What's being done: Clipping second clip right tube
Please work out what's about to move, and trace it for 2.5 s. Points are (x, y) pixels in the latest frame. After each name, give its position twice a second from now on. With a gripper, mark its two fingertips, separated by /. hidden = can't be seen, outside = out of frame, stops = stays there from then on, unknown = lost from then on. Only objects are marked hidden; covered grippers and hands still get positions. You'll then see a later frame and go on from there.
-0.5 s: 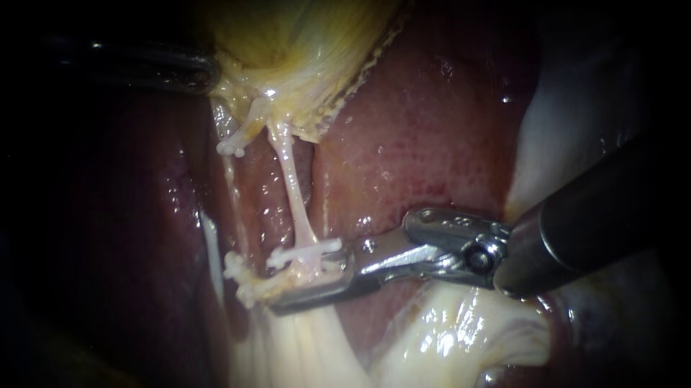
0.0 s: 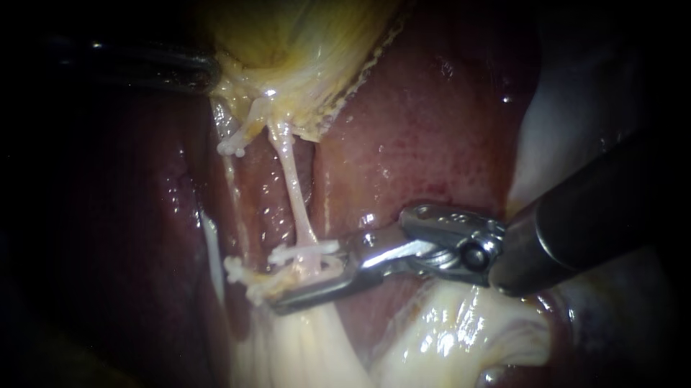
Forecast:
white surgical clip: (308, 277) (307, 261) (305, 245) (305, 232) (306, 236) (307, 238)
right gripper: (272, 308)/(268, 274) (269, 293)/(267, 253) (266, 277)/(266, 231) (263, 264)/(266, 217) (263, 261)/(265, 228) (262, 258)/(265, 237)

